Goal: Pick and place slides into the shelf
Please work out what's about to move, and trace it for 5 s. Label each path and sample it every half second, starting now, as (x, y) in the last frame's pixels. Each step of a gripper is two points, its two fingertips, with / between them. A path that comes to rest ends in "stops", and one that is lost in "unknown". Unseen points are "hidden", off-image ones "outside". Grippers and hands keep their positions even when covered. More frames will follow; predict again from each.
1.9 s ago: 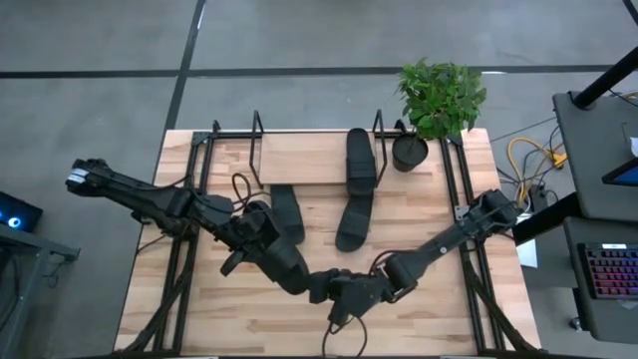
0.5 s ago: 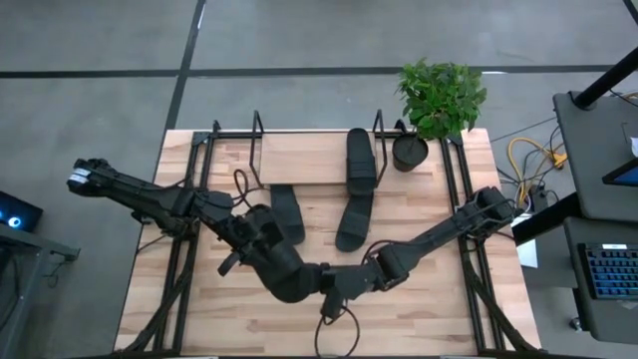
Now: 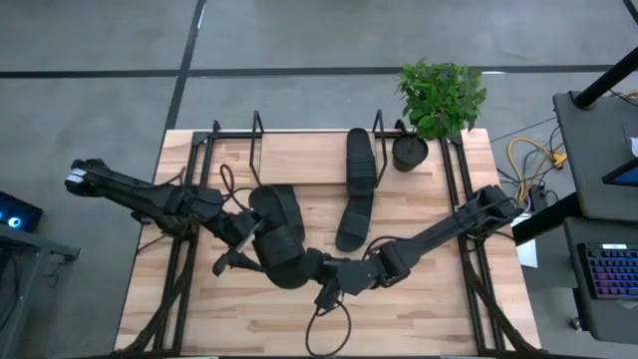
black slide sandal: (278, 237) (285, 219) (326, 183) (325, 171) (326, 160) stops
robot's left gripper: (278, 255)/(266, 272) (258, 223)/(250, 242) (248, 212)/(243, 231) (249, 209)/(245, 229) (251, 212)/(247, 231) (257, 216)/(253, 235) (260, 221)/(256, 240) (260, 224)/(256, 242) (260, 229)/(256, 247) stops
robot's right gripper: (290, 259)/(289, 258) (296, 242)/(295, 240) (331, 205)/(331, 203) (330, 182)/(330, 179) (327, 175)/(327, 172) (332, 172)/(332, 170) (333, 174)/(333, 171) (333, 176)/(333, 164) (333, 180)/(333, 168) (336, 186)/(337, 170) (332, 187)/(332, 172)

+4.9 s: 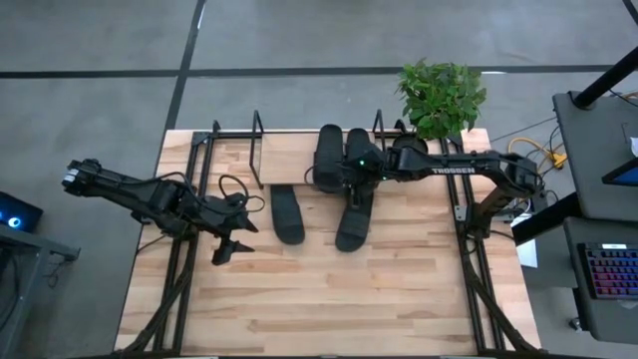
robot's left gripper: (259, 232)/(255, 250) (259, 233)/(255, 250) (259, 233)/(255, 250) (257, 232)/(254, 250) (257, 232)/(254, 250) (257, 232)/(254, 250) (257, 233)/(254, 250) (257, 233)/(254, 250) (258, 233)/(254, 250) (271, 231)/(271, 248) (282, 215)/(285, 231)
robot's right gripper: (333, 189)/(333, 174) (330, 181)/(329, 168) (330, 175)/(328, 162) (333, 170)/(333, 166) (335, 168)/(335, 168) (334, 170)/(334, 169) (335, 175)/(335, 167) (332, 176)/(333, 164) (331, 186)/(333, 174) (344, 192)/(346, 180) (352, 190)/(354, 179)

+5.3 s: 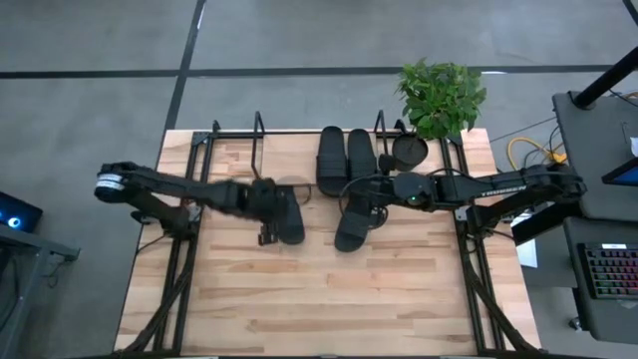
black slide sandal: (286, 211) (286, 211) (287, 214) (286, 217) (284, 220) (282, 224) (281, 226) (282, 226) (285, 218) (295, 198) (299, 193)
robot's left gripper: (284, 207)/(285, 223) (284, 201)/(284, 215) (285, 207)/(285, 219) (282, 218)/(281, 226) (282, 220)/(282, 220) (283, 217)/(282, 223) (282, 223)/(282, 233) (283, 229)/(282, 231) (282, 228)/(282, 228) (295, 204)/(295, 204) (297, 200)/(297, 200)
robot's right gripper: (352, 191)/(354, 179) (353, 192)/(354, 180) (353, 193)/(354, 181) (353, 193)/(354, 181) (353, 193)/(354, 181) (353, 193)/(354, 181) (353, 193)/(354, 181) (353, 193)/(354, 181) (349, 214)/(348, 203) (344, 236)/(342, 229) (331, 234)/(329, 230)

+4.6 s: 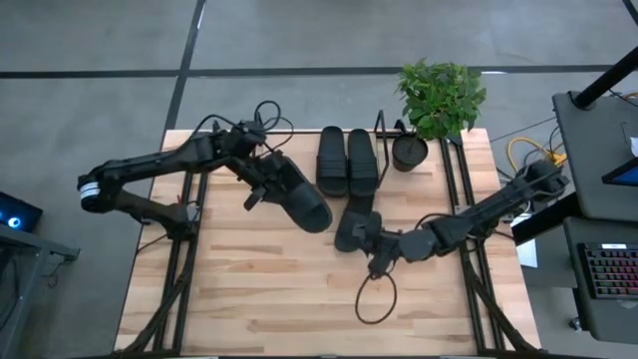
black slide sandal: (298, 193) (299, 193) (297, 194) (308, 189) (328, 186) (343, 189) (344, 191) (344, 191) (343, 191) (342, 187) (338, 177)
robot's left gripper: (294, 202)/(294, 202) (297, 200)/(297, 200) (295, 203)/(295, 203) (299, 198)/(296, 201) (279, 165)/(273, 186) (283, 167)/(281, 186) (298, 164)/(296, 183) (307, 158)/(306, 178) (310, 164)/(308, 184) (312, 178)/(312, 182) (307, 163)/(307, 166)
robot's right gripper: (342, 237)/(340, 231) (329, 229)/(326, 226) (316, 219)/(313, 215) (320, 212)/(320, 212) (352, 205)/(352, 203) (374, 209)/(374, 208) (375, 211)/(376, 209) (375, 211)/(375, 209) (374, 212)/(374, 210) (373, 203)/(373, 201) (372, 193)/(377, 180)

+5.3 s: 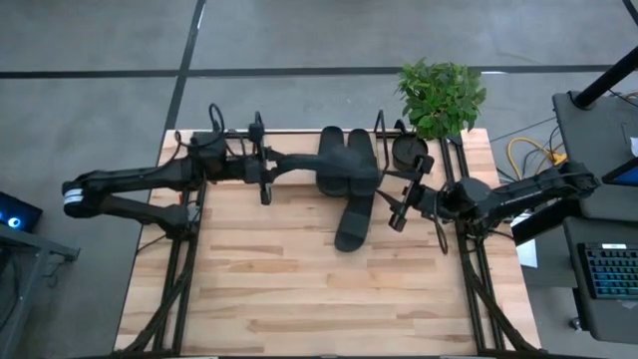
black slide sandal: (333, 165) (309, 136) (306, 134) (311, 144) (313, 153) (315, 164) (317, 167) (316, 166) (319, 176) (321, 186) (320, 189)
robot's left gripper: (297, 154)/(297, 156) (284, 146)/(285, 148) (290, 148)/(290, 150) (295, 157)/(296, 158) (294, 168)/(295, 170) (293, 177)/(294, 179) (295, 183)/(296, 185) (291, 180)/(294, 186) (276, 192)/(283, 207) (280, 204)/(286, 219) (290, 202)/(296, 217)
robot's right gripper: (373, 190)/(380, 175) (380, 184)/(386, 169) (366, 190)/(369, 176) (345, 188)/(345, 179) (347, 169)/(346, 158) (350, 160)/(349, 149) (346, 157)/(346, 149) (346, 156)/(346, 154) (343, 168)/(343, 166) (343, 176)/(343, 174) (342, 178)/(342, 176)

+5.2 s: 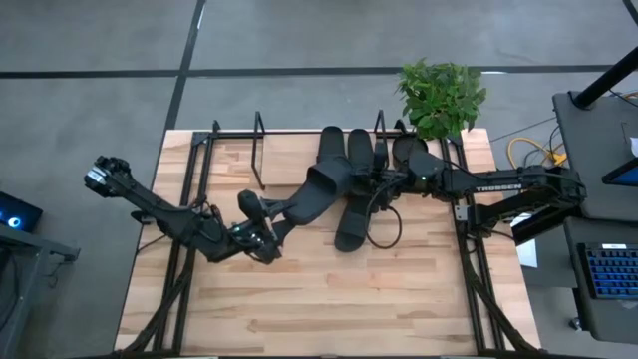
black slide sandal: (320, 189) (320, 190) (299, 164) (300, 161) (301, 159) (301, 157) (302, 157) (304, 156) (307, 156) (309, 152) (306, 148)
robot's left gripper: (294, 201)/(300, 215) (306, 203)/(307, 207) (291, 185)/(292, 186) (298, 181)/(299, 183) (301, 179)/(301, 181) (300, 178)/(300, 180) (300, 178)/(300, 179) (303, 177)/(303, 178) (306, 177)/(306, 178) (301, 169)/(302, 175) (270, 170)/(275, 181)
robot's right gripper: (342, 178)/(342, 176) (342, 177)/(342, 175) (351, 168)/(354, 156) (344, 168)/(347, 154) (314, 165)/(314, 152) (311, 150)/(311, 138) (314, 143)/(314, 131) (318, 139)/(319, 127) (322, 133)/(322, 131) (320, 125)/(321, 125) (311, 130)/(311, 130)

